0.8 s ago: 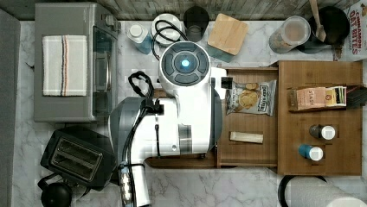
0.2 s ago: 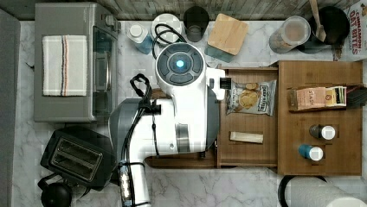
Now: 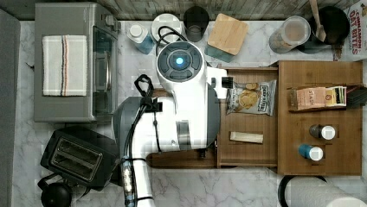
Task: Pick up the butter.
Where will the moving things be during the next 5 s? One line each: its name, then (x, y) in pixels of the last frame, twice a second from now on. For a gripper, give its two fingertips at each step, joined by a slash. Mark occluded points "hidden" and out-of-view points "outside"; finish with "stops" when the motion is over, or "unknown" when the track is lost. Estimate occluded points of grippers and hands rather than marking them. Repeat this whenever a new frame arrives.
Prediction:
gripper: (194, 98)/(190, 94) (217, 95)/(214, 91) (257, 103)/(257, 94) (265, 131)/(267, 108) (258, 133)/(260, 107) (252, 140)/(255, 115) (251, 144)/(252, 121) (250, 143)/(251, 120) (249, 137)/(250, 122) (246, 141)/(247, 132) (255, 141)/(255, 136)

